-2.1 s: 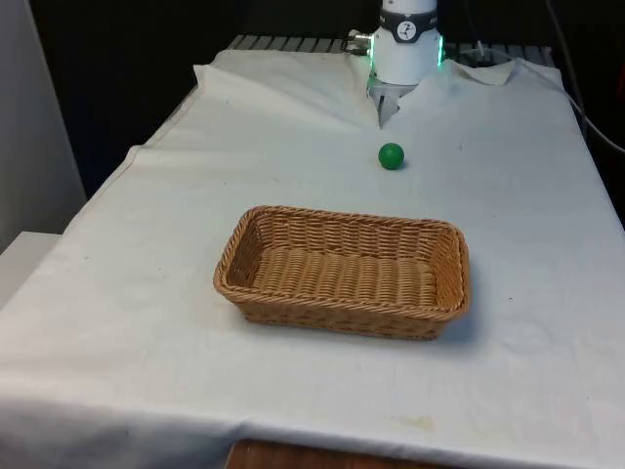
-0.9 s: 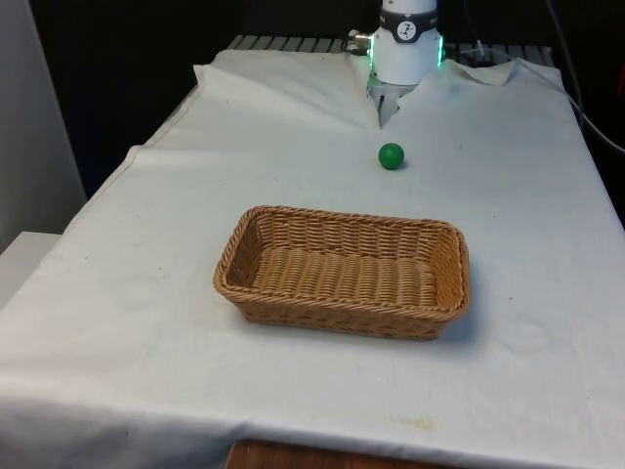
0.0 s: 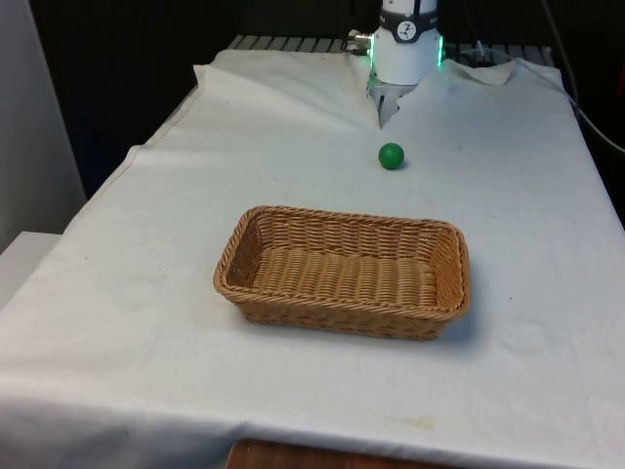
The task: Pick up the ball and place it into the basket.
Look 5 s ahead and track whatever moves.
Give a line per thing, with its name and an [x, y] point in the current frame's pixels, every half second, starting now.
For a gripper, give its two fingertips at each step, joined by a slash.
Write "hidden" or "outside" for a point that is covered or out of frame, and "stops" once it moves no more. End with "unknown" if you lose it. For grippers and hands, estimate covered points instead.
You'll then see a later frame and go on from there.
black two-finger gripper: [353, 14]/[416, 17] [354, 44]/[414, 44] [359, 76]/[418, 76] [370, 112]/[428, 114] [363, 131]/[419, 134] [352, 146]/[405, 150] [356, 148]/[410, 153] [357, 151]/[412, 156] [360, 153]/[409, 157] [369, 159]/[398, 161] [373, 149]/[403, 150]

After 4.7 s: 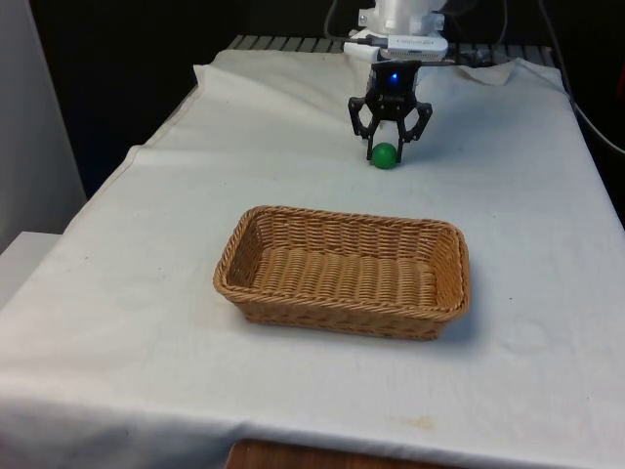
green ball: [384, 155] [391, 137] [396, 115] [398, 91] [397, 86] [396, 101] [398, 123] [398, 154] [386, 204] [375, 244] [368, 244]
black two-finger gripper: [369, 159]/[398, 161] [376, 142]/[406, 143] [380, 121]/[412, 121] [381, 97]/[415, 97] [379, 92]/[414, 93] [378, 107]/[414, 109] [378, 129]/[417, 132] [378, 160]/[418, 165] [366, 208]/[406, 215] [355, 246]/[395, 254] [347, 247]/[387, 255]

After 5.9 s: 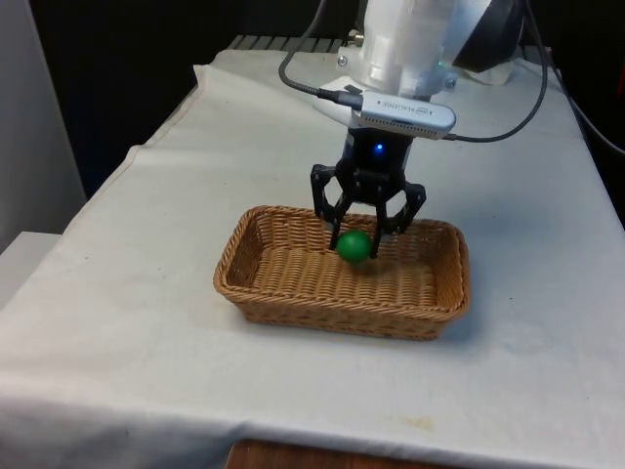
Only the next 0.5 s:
black two-finger gripper: [332, 248]/[374, 257] [320, 238]/[385, 251]

